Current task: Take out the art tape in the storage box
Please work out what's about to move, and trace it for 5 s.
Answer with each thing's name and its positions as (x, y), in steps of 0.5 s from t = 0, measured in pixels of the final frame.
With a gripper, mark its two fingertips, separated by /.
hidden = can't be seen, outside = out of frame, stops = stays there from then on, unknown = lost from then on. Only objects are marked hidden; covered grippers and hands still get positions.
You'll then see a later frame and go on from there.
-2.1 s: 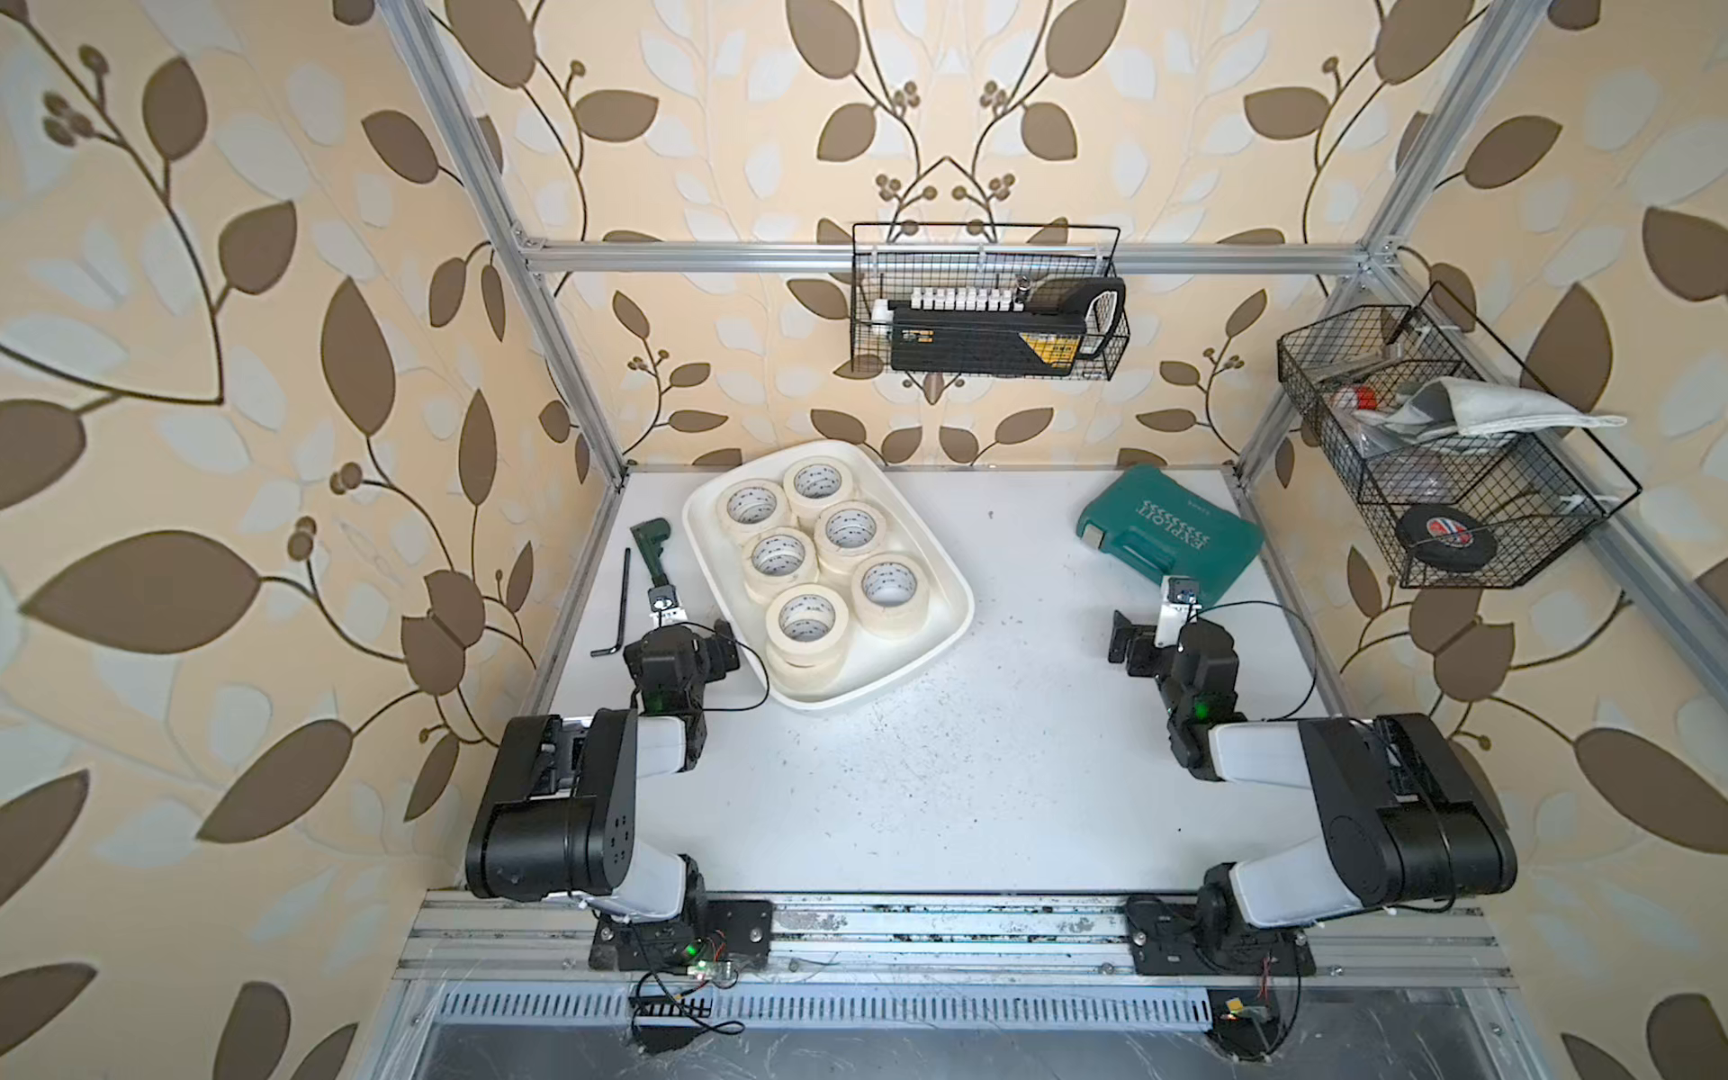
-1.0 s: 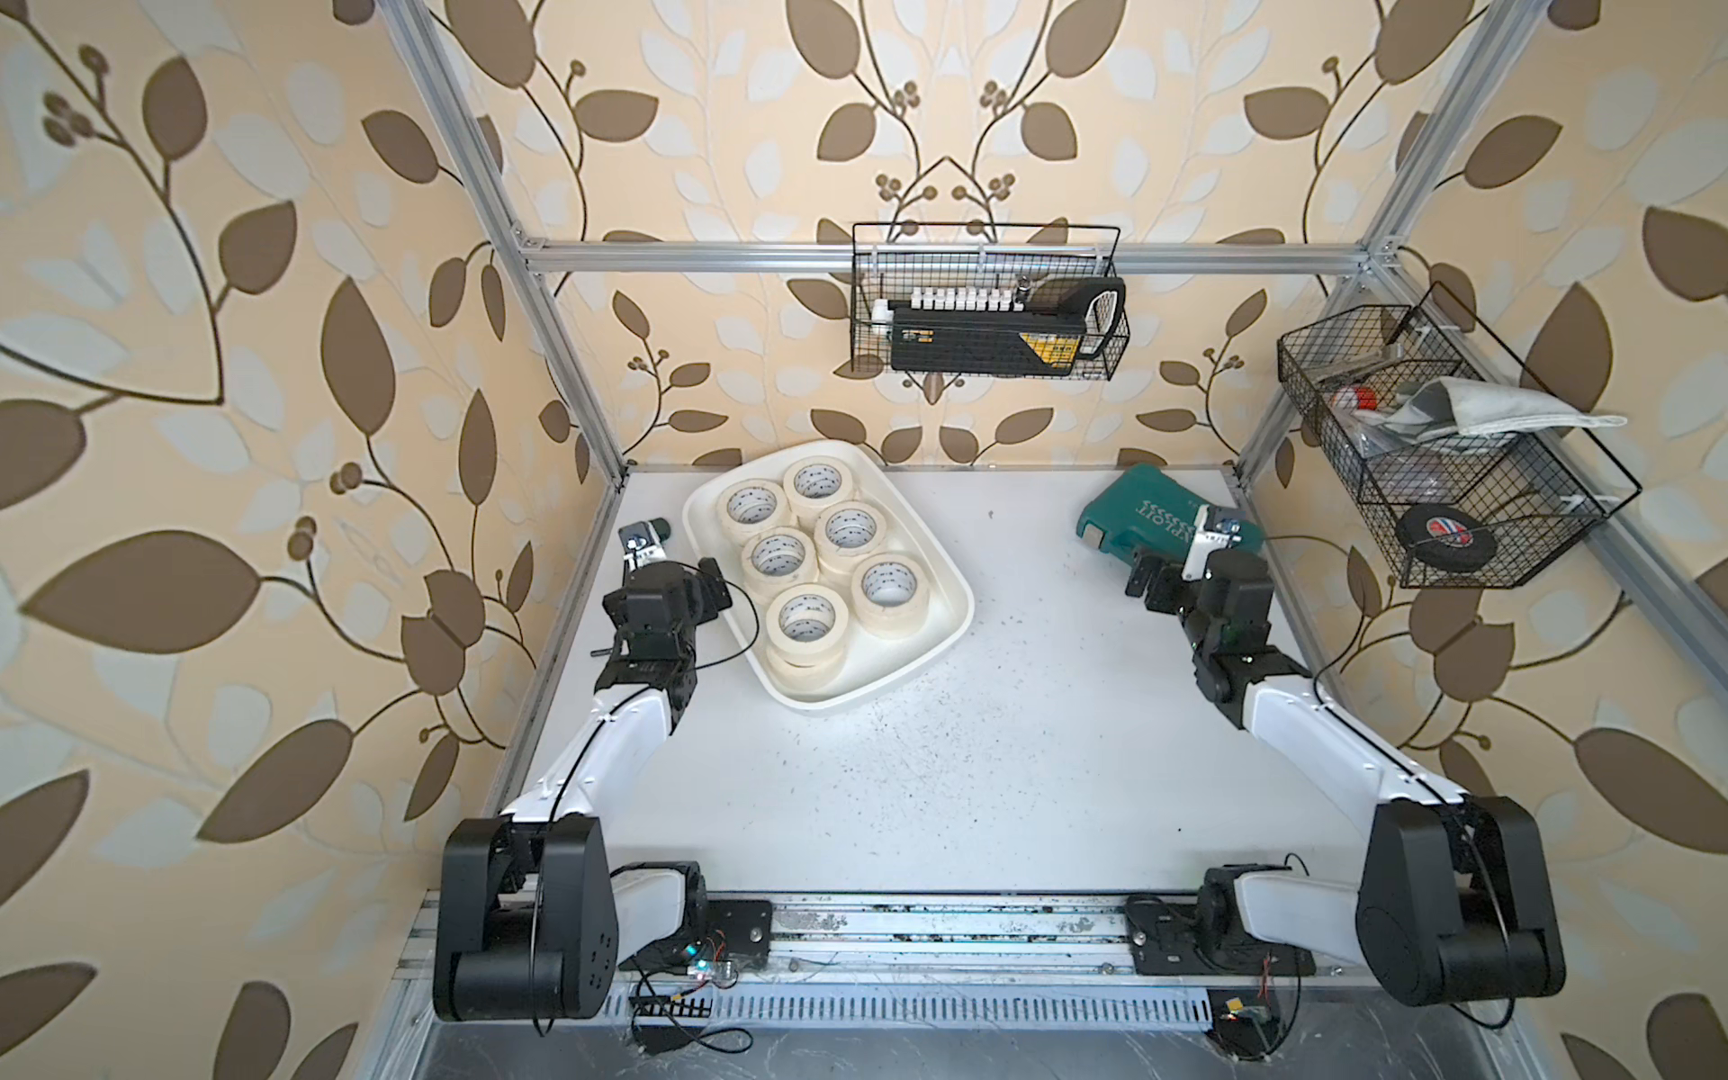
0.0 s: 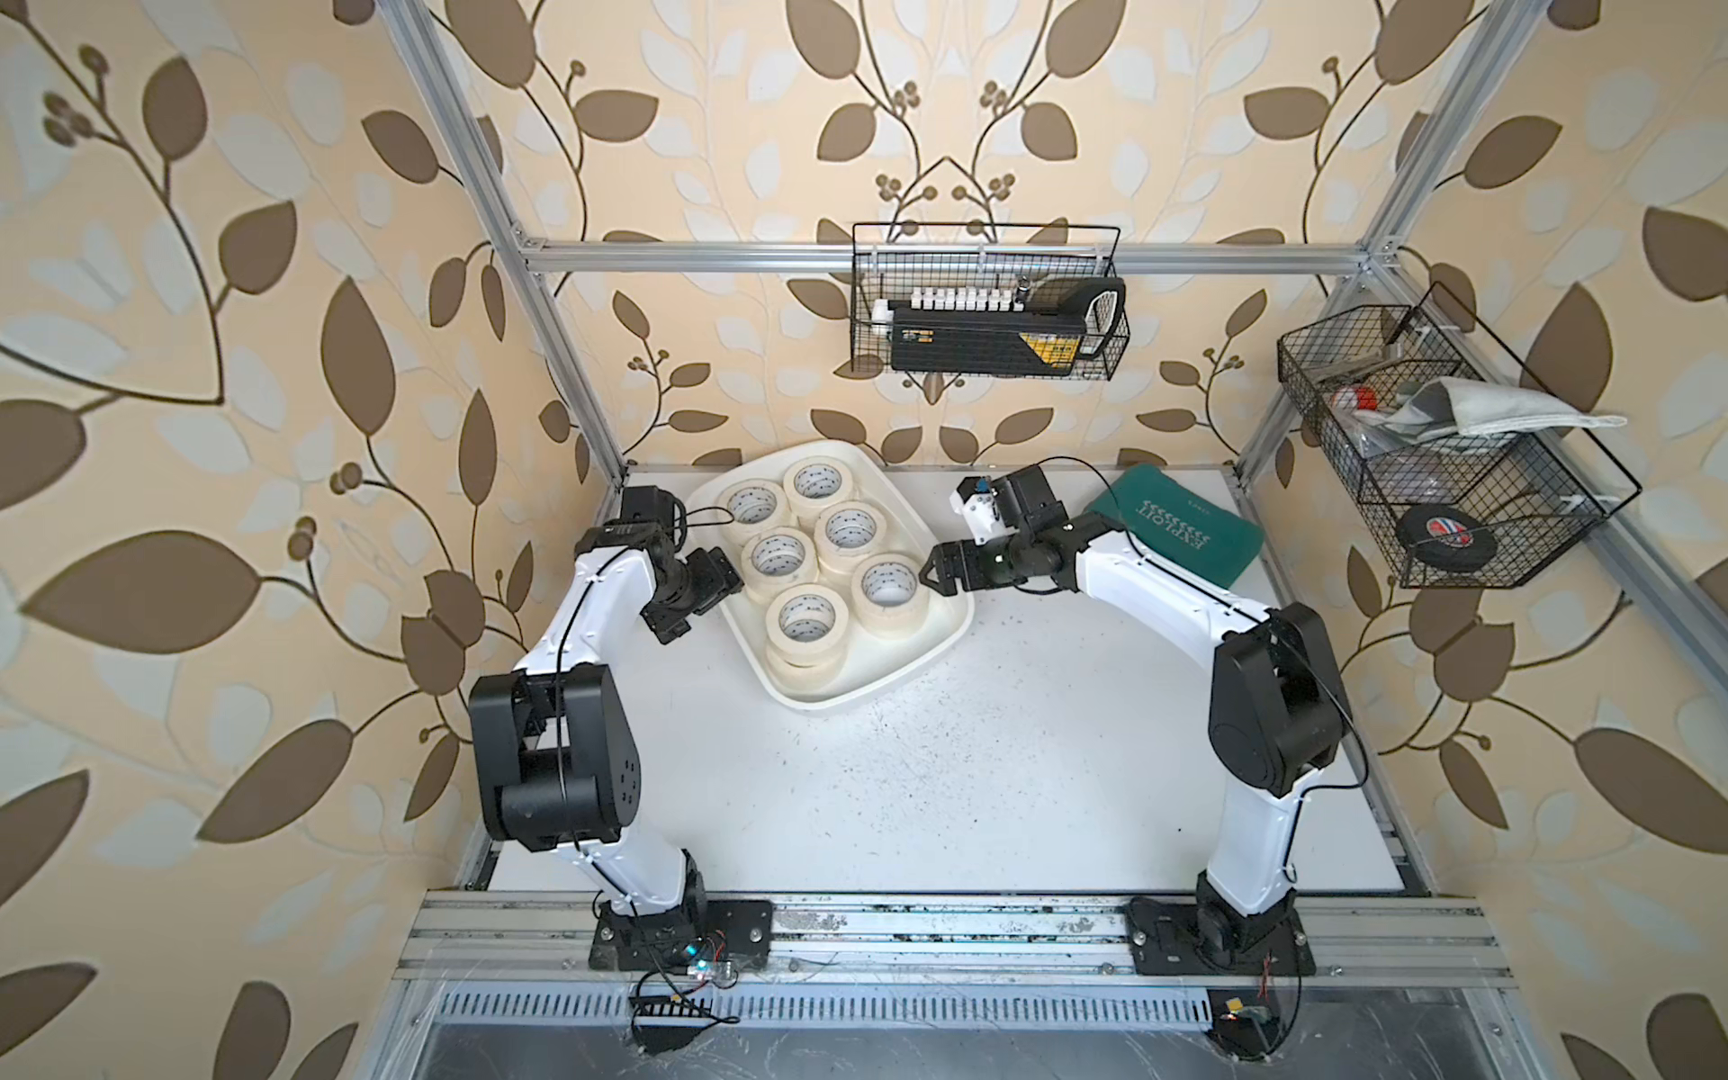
white plastic storage tray: (826, 575) (826, 575) (826, 575) (830, 575) (856, 581) (898, 592) stops
cream masking tape roll: (851, 535) (851, 535) (851, 535) (853, 535) (878, 542) (925, 558) (938, 556) stops
cream masking tape roll: (778, 562) (778, 562) (778, 562) (781, 561) (805, 562) (847, 566) (860, 556) stops
cream masking tape roll: (818, 486) (818, 486) (818, 486) (822, 486) (853, 491) (911, 501) (931, 499) stops
robot's left gripper: (689, 625)/(736, 588) (707, 616)/(732, 596) (723, 611)/(728, 607) (729, 610)/(735, 607) (759, 607)/(765, 604) (785, 604)/(791, 602) (798, 581)/(804, 579) (796, 571)/(835, 560) (745, 547)/(809, 529) (740, 568)/(805, 549) (750, 575)/(813, 552)
robot's right gripper: (923, 577)/(970, 571) (921, 579)/(966, 573) (920, 577)/(963, 572) (928, 583)/(972, 576) (947, 573)/(990, 569) (958, 581)/(998, 577) (973, 569)/(1011, 566) (970, 535)/(998, 535) (964, 549)/(991, 550) stops

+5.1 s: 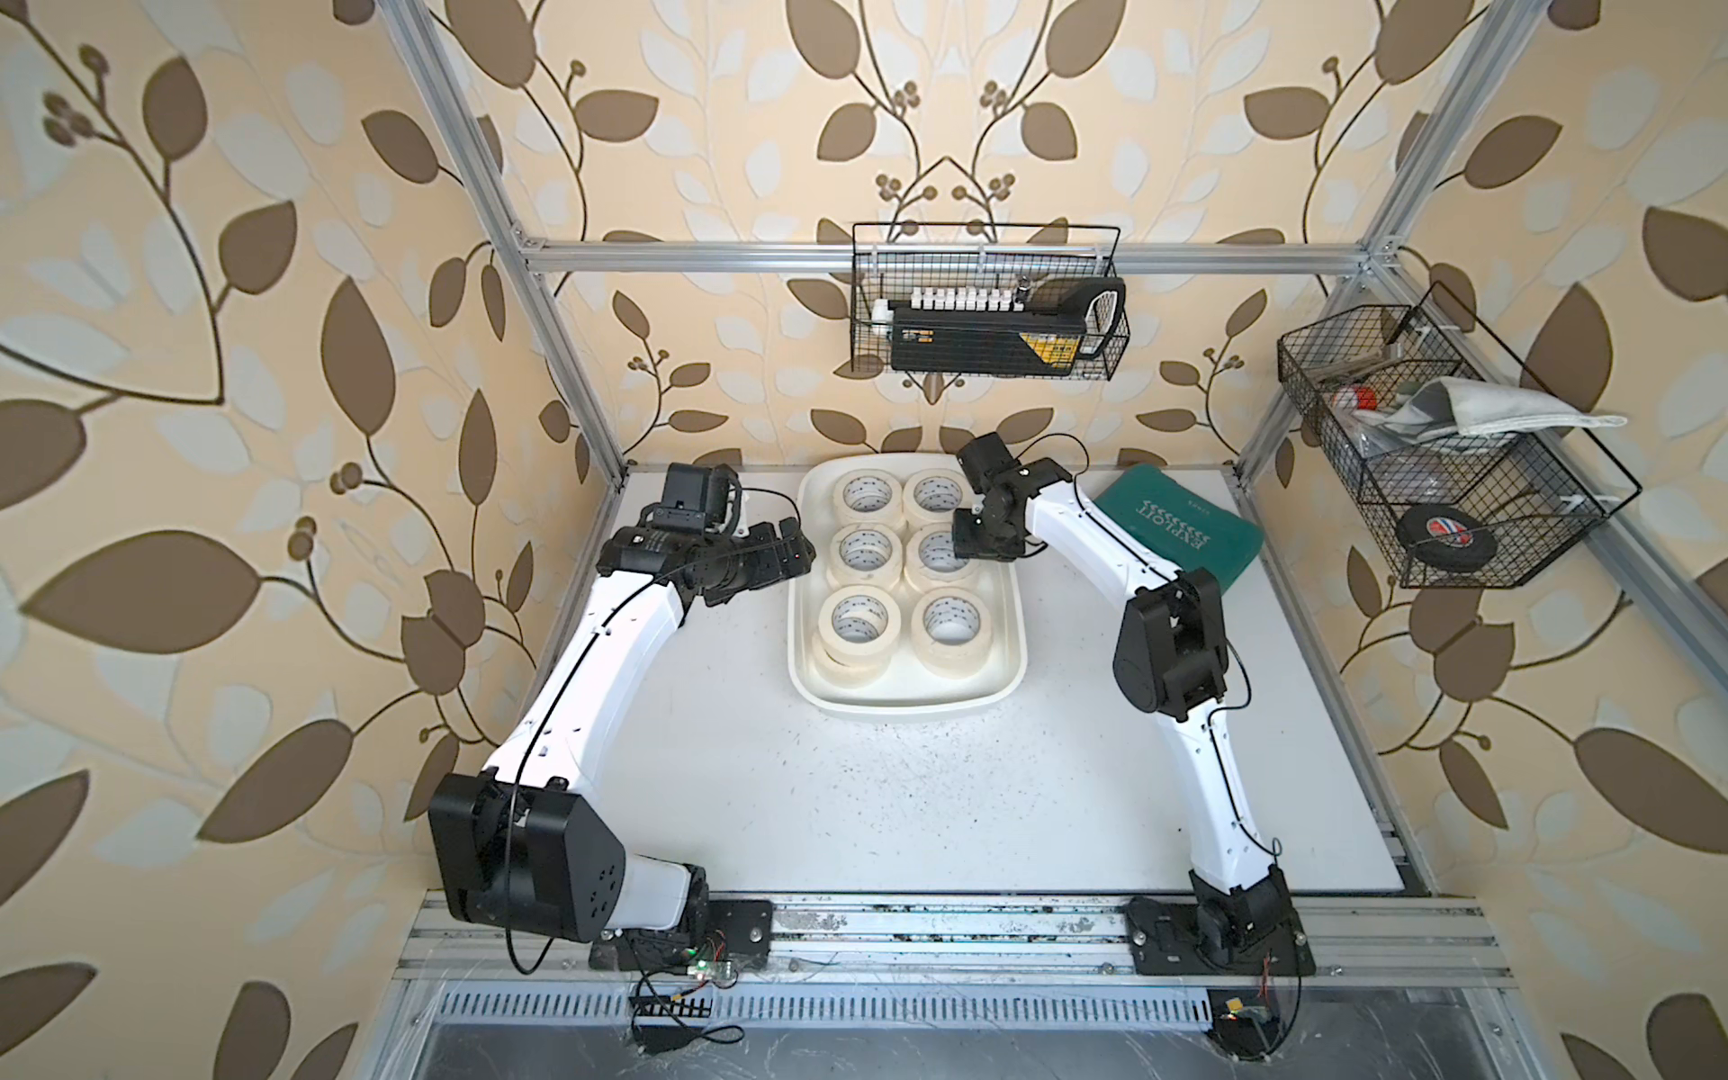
cream masking tape roll: (942, 556) (947, 555) (955, 534) (959, 547) (959, 590) (935, 598) (864, 538) (791, 502) (744, 504) (747, 516) (754, 525)
robot's left gripper: (751, 575)/(813, 553) (754, 574)/(816, 552) (775, 567)/(838, 547) (842, 564)/(908, 561) (903, 593)/(955, 601) (922, 603)/(938, 606) (896, 575)/(911, 576) (722, 507)/(735, 501) (712, 525)/(723, 519) (718, 529)/(728, 524) (734, 534)/(745, 529)
robot's right gripper: (958, 551)/(985, 553) (968, 555)/(980, 556) (986, 515)/(998, 514) (988, 575)/(1001, 572) (988, 605)/(1001, 602) (983, 605)/(1005, 600) (985, 590)/(1038, 583) (1003, 604)/(1058, 595) (1006, 620)/(1060, 611) stops

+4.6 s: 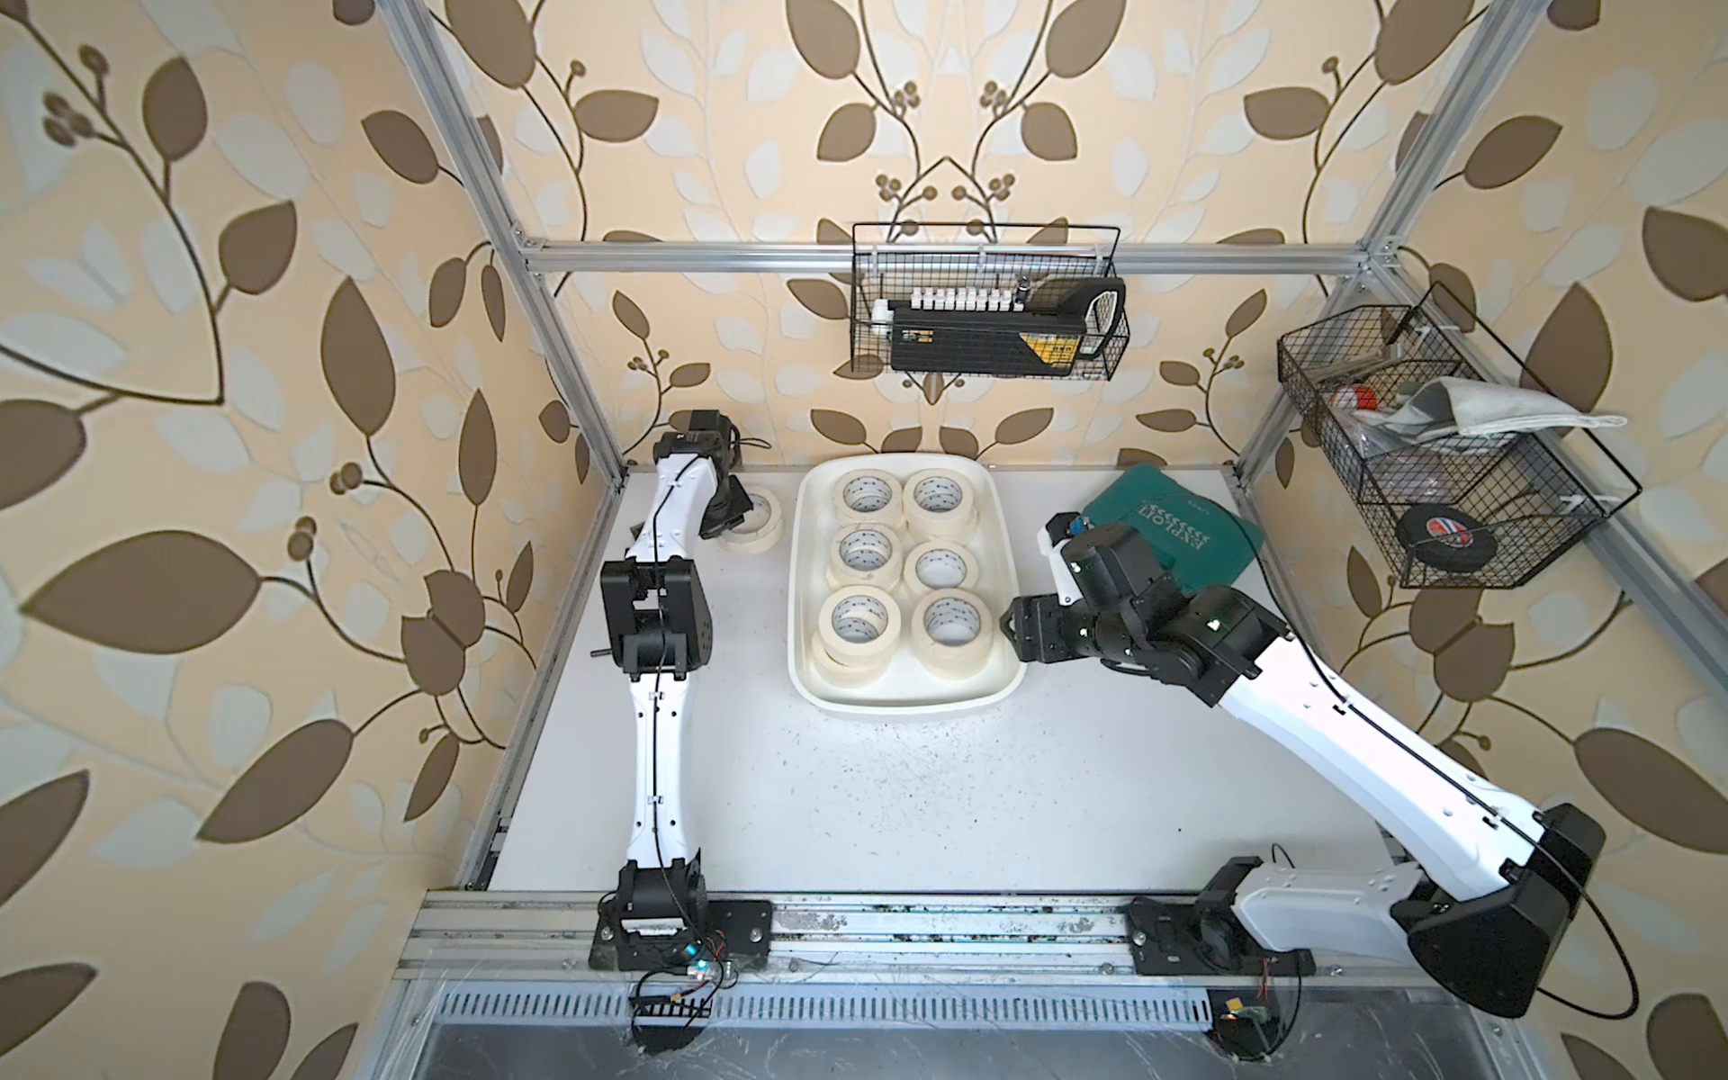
cream masking tape roll: (864, 556) (864, 556) (864, 556) (864, 556) (864, 556) (864, 556) (864, 556) (864, 556) (868, 554) (887, 542) (914, 535)
robot's left gripper: (718, 531)/(729, 526) (737, 537)/(752, 530) (735, 548)/(759, 537) (714, 521)/(754, 503) (689, 562)/(745, 535) (671, 604)/(742, 571) (670, 609)/(742, 576) (675, 615)/(746, 583) (677, 616)/(747, 584) (677, 615)/(747, 585) (694, 612)/(763, 585)
robot's right gripper: (1003, 624)/(1056, 617) (1002, 625)/(1054, 619) (1001, 626)/(1054, 620) (984, 616)/(1036, 611) (929, 572)/(978, 570) (898, 558)/(944, 558) (885, 543)/(927, 547) (886, 553)/(914, 558) (890, 549)/(905, 552) (900, 548)/(910, 550) (937, 508)/(947, 510)

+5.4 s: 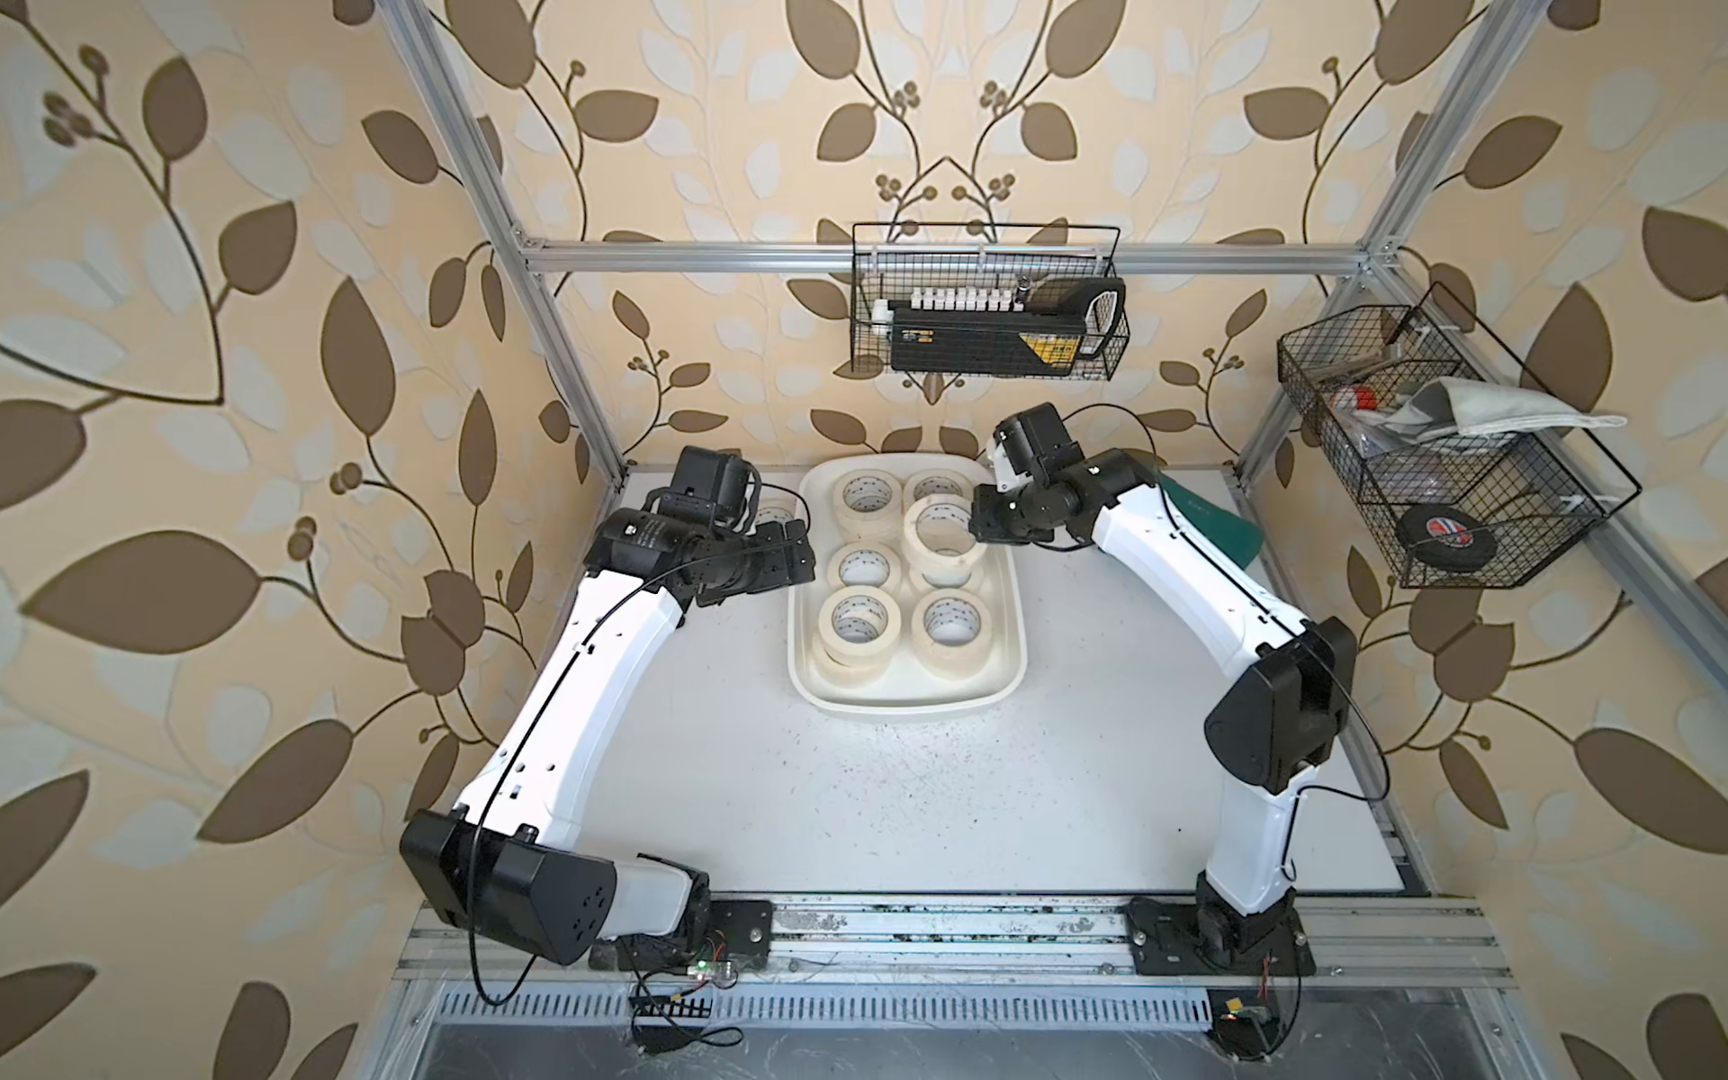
cream masking tape roll: (945, 535) (980, 602) (974, 618) (967, 624) (927, 582) (850, 516) (735, 492) (702, 522) stops
robot's left gripper: (744, 576)/(813, 559) (843, 587)/(910, 587) (910, 601)/(968, 608) (934, 613)/(953, 615) (927, 604)/(941, 606) (798, 509)/(811, 506) (698, 506)/(709, 500) (672, 536)/(681, 530) stops
robot's right gripper: (973, 526)/(983, 527) (1009, 592)/(1020, 592) (1003, 614)/(1013, 613) (1002, 616)/(1013, 615) (989, 611)/(1026, 608) (1024, 578)/(1060, 578) (1021, 581)/(1054, 583) (1009, 570)/(1038, 573) (997, 562)/(1026, 565) stops

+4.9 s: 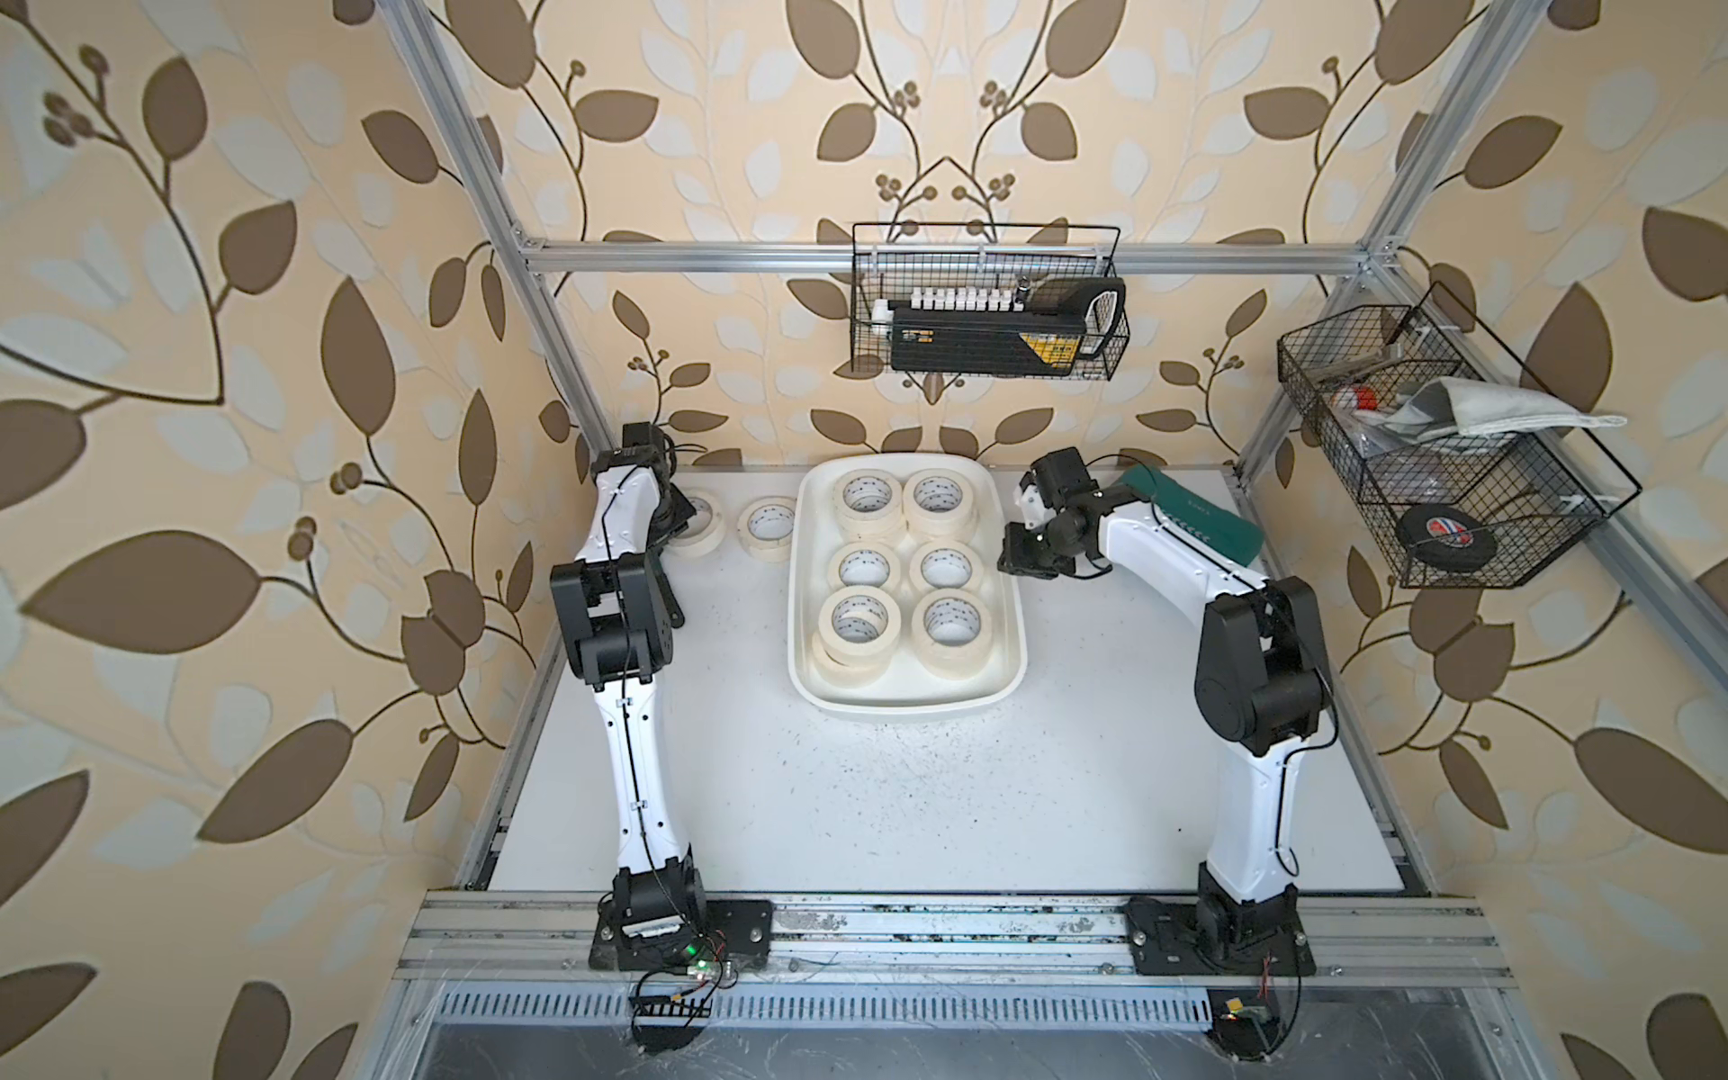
cream masking tape roll: (937, 499) (937, 499) (937, 499) (943, 514) (946, 523) stops
robot's left gripper: (662, 540)/(671, 534) (678, 540)/(689, 533) (666, 553)/(704, 531) (645, 530)/(689, 502) (694, 558)/(741, 533) (698, 555)/(747, 527) (707, 580)/(759, 552) (711, 591)/(762, 564) (703, 585)/(756, 559) (702, 585)/(755, 561) (735, 566)/(792, 550)
robot's right gripper: (999, 565)/(1014, 567) (1005, 567)/(1011, 568) (1007, 568)/(1011, 568) (1010, 587)/(1015, 588) (1010, 605)/(1031, 606) (980, 532)/(1011, 534) (954, 527)/(985, 531) (959, 525)/(993, 533) (956, 530)/(984, 540) (968, 530)/(980, 535) (979, 528)/(991, 531)

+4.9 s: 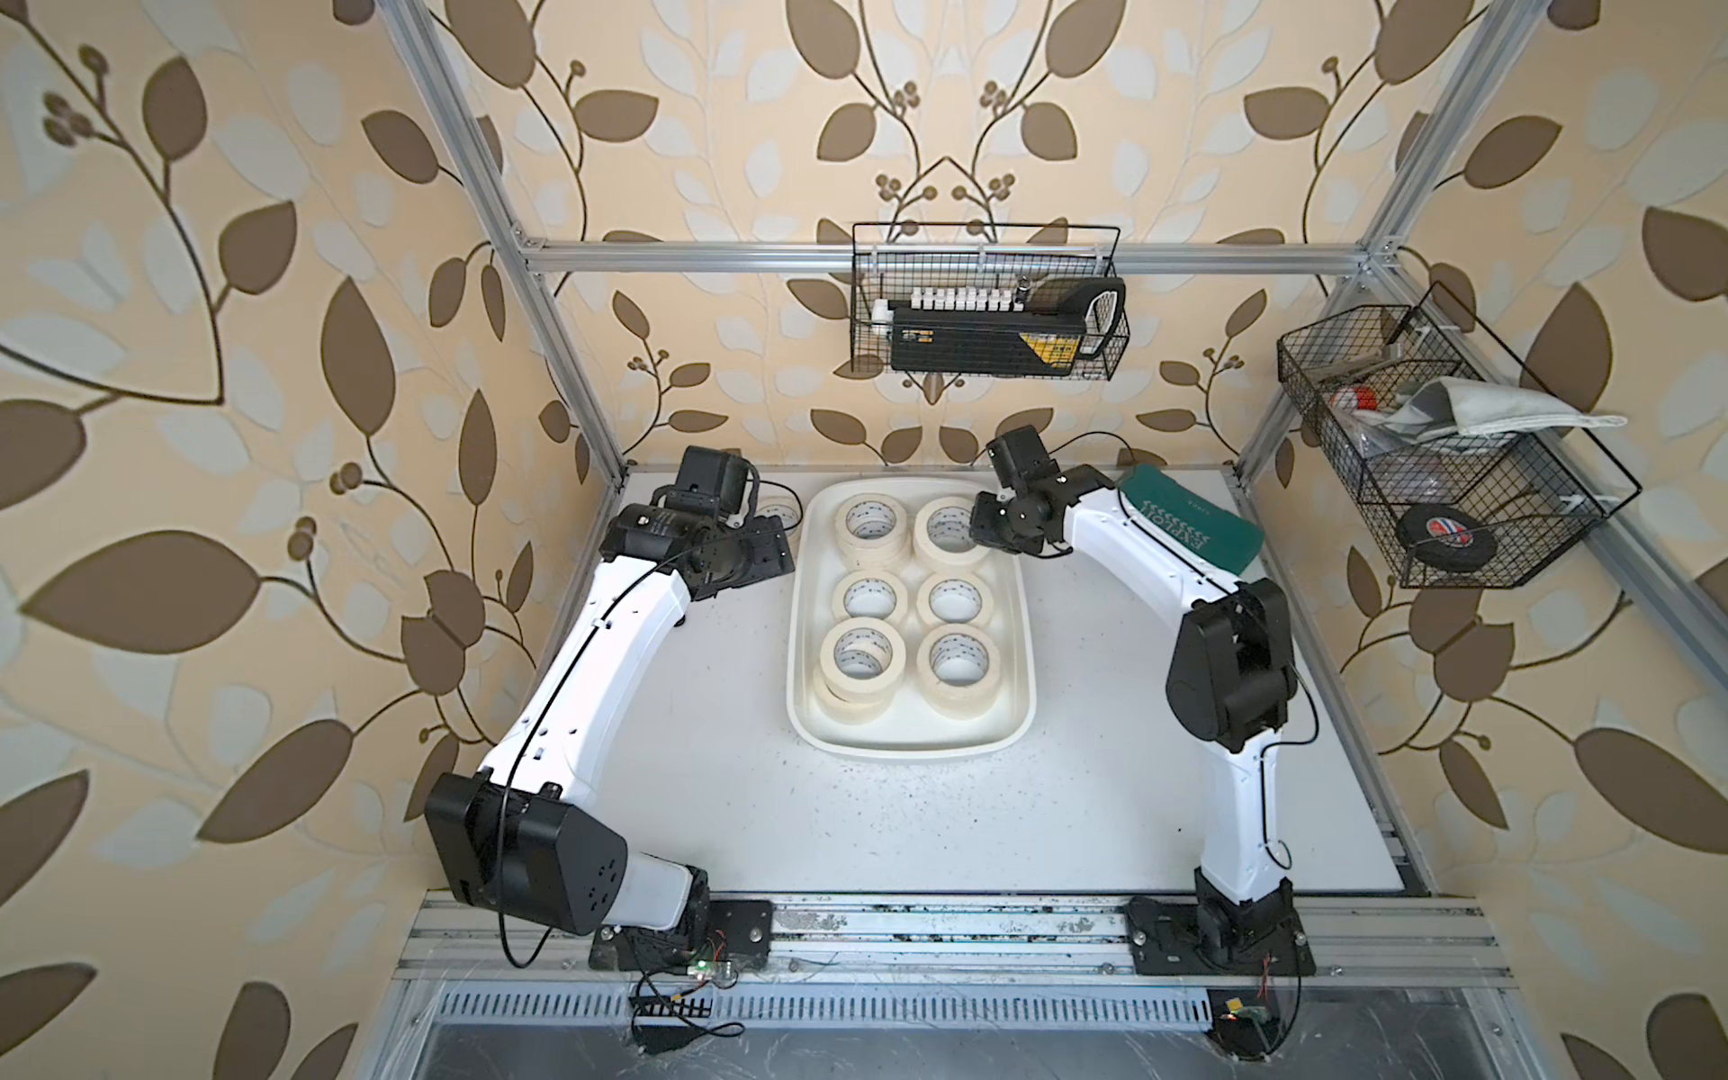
cream masking tape roll: (953, 532) (950, 548) (942, 597) (946, 605) (946, 605) (896, 569) (760, 499) (724, 529) (741, 565) (749, 581) (756, 586)
robot's left gripper: (729, 571)/(784, 553) (801, 552)/(857, 548) (863, 560)/(916, 570) (894, 575)/(937, 587) (912, 587)/(929, 593) (881, 554)/(897, 559) (707, 499)/(724, 495) (692, 560)/(706, 553) (707, 585)/(720, 579) (722, 600)/(735, 594) (729, 605)/(743, 599)
robot's right gripper: (978, 532)/(990, 535) (978, 546)/(990, 547) (971, 584)/(983, 583) (974, 592)/(986, 591) (969, 591)/(997, 590) (992, 568)/(1037, 566) (1015, 572)/(1061, 570) (1010, 580)/(1056, 578) (999, 585)/(1045, 583) (976, 586)/(1021, 584) (942, 551)/(984, 551)

